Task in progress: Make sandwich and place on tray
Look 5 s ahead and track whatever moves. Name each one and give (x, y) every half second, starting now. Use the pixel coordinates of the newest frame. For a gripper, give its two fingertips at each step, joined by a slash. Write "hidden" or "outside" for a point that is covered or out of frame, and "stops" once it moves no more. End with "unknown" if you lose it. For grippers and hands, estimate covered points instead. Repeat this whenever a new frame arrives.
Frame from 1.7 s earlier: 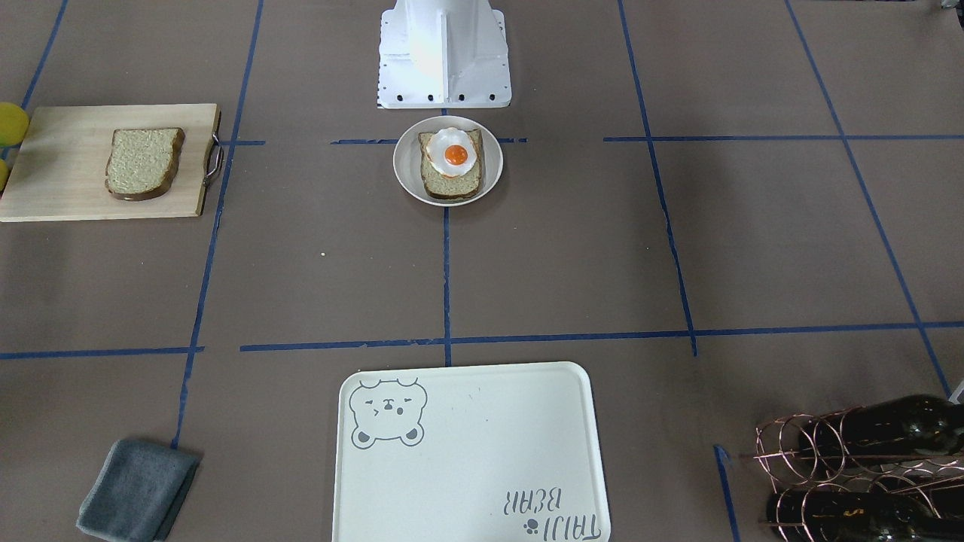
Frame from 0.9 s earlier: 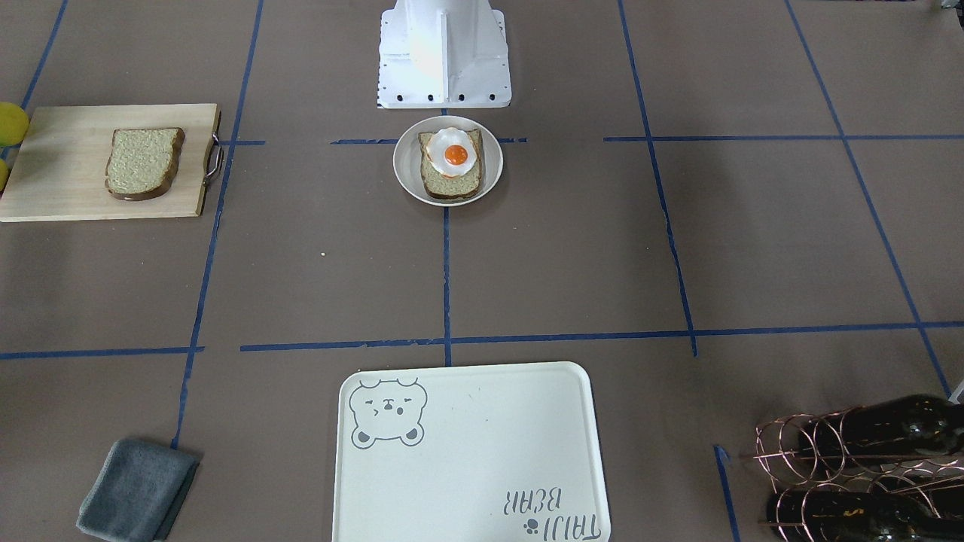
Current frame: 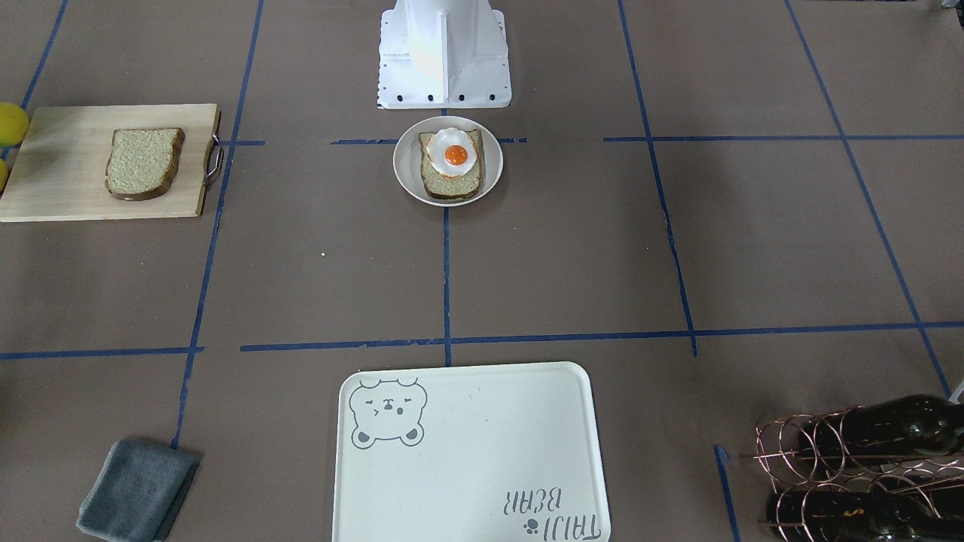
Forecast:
plain bread slice: (145, 163) (145, 163) (145, 163) (145, 163) (145, 163) (147, 158) (150, 154) (165, 150) (253, 146) (342, 142) (412, 140)
robot's right gripper: outside (62, 182)/(14, 194) (128, 168)/(86, 175) (137, 164)/(100, 168) (132, 162)/(99, 164) (123, 163)/(109, 164) (117, 160)/(115, 160) (122, 142)/(120, 142) (175, 133)/(173, 134) (327, 132)/(326, 133) (403, 138)/(402, 138)

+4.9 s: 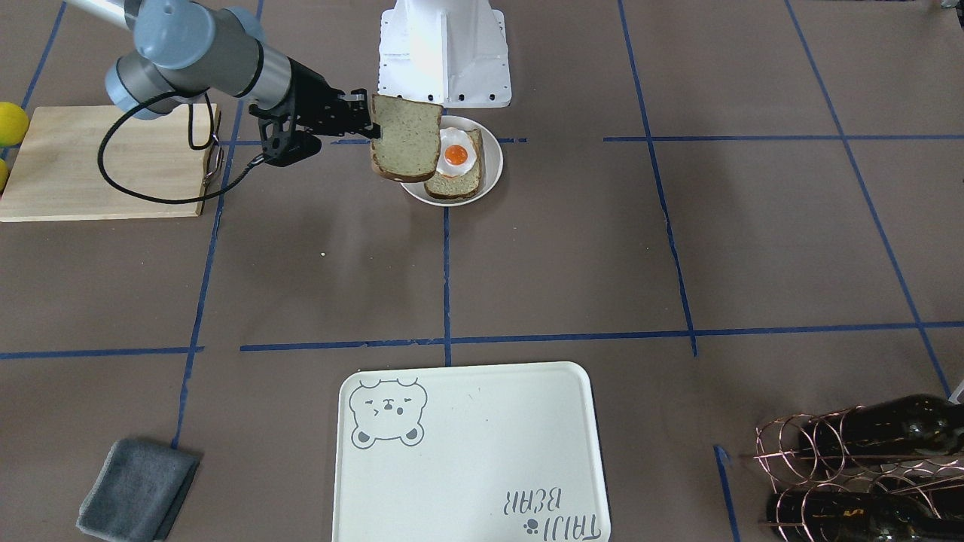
plain bread slice: (405, 139) (430, 145) (447, 150) stops
robot's left gripper: outside outside outside outside outside outside/(932, 191) (808, 208)/(761, 190) (623, 167)/(583, 157) (529, 152)/(496, 151) (513, 160)/(488, 160) (507, 159)/(487, 159)
robot's right gripper: (393, 136)/(392, 137) (413, 139)/(412, 140) (420, 144)/(418, 144) (420, 144)/(419, 144) (425, 144)/(414, 148) (432, 141)/(402, 151) (409, 150)/(377, 160) (321, 169)/(281, 176) (277, 188)/(237, 192) stops

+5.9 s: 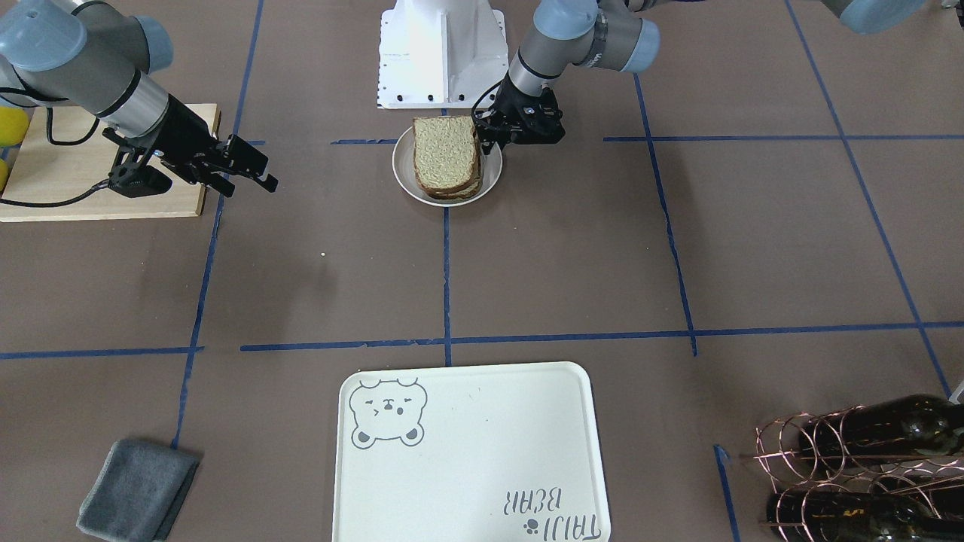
plain bread slice: (446, 154) (443, 155) (440, 186) (437, 222) (434, 257) (446, 359) (448, 412) (450, 429) (451, 436) stops
round white plate: (447, 161) (445, 162) (443, 192) (440, 227) (438, 262) (453, 362) (455, 413) (456, 430) (457, 437) stops
bread slice with egg topping: (450, 164) (448, 165) (445, 195) (442, 229) (440, 263) (453, 362) (455, 414) (455, 431) (456, 437) stops
robot's left gripper: (494, 155)/(484, 155) (490, 155)/(486, 155) (478, 148)/(476, 148) (473, 166)/(471, 167) (475, 223)/(474, 224) (480, 312)/(479, 313) (480, 363)/(479, 365) (482, 376)/(481, 378) (484, 378)/(482, 382) (486, 383)/(481, 390) (516, 354)/(511, 359)
robot's right gripper: (274, 188)/(235, 193) (275, 187)/(235, 192) (274, 187)/(235, 192) (267, 185)/(228, 190) (255, 180)/(216, 185) (253, 178)/(214, 184) stops

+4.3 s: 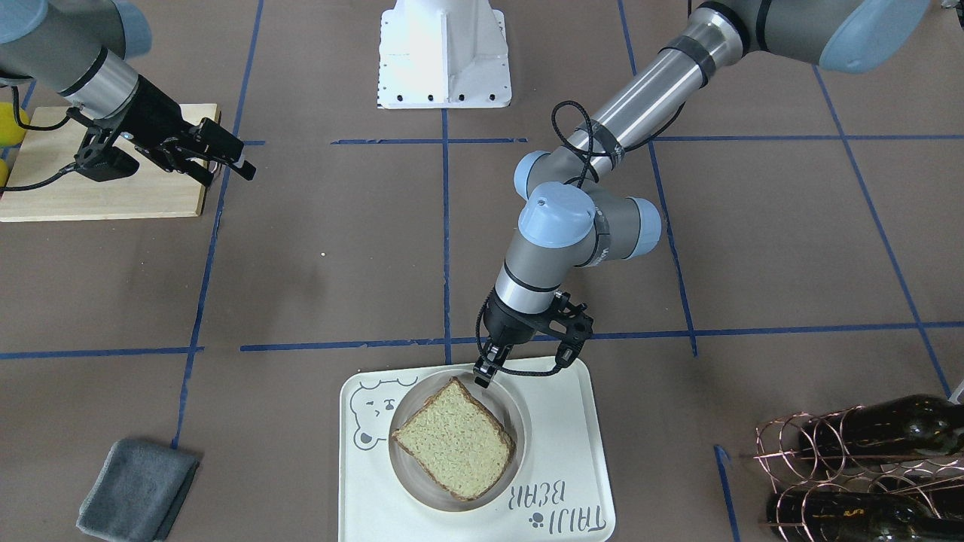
robot's left gripper: (485, 381)/(481, 387) (496, 376)/(491, 382) (560, 304)/(553, 308) (716, 257)/(684, 257) (941, 227)/(878, 215) outside outside outside outside outside outside
robot's right gripper: (253, 176)/(214, 182) (253, 176)/(214, 181) (213, 177)/(175, 182) (102, 201)/(54, 206) outside outside outside outside outside outside outside

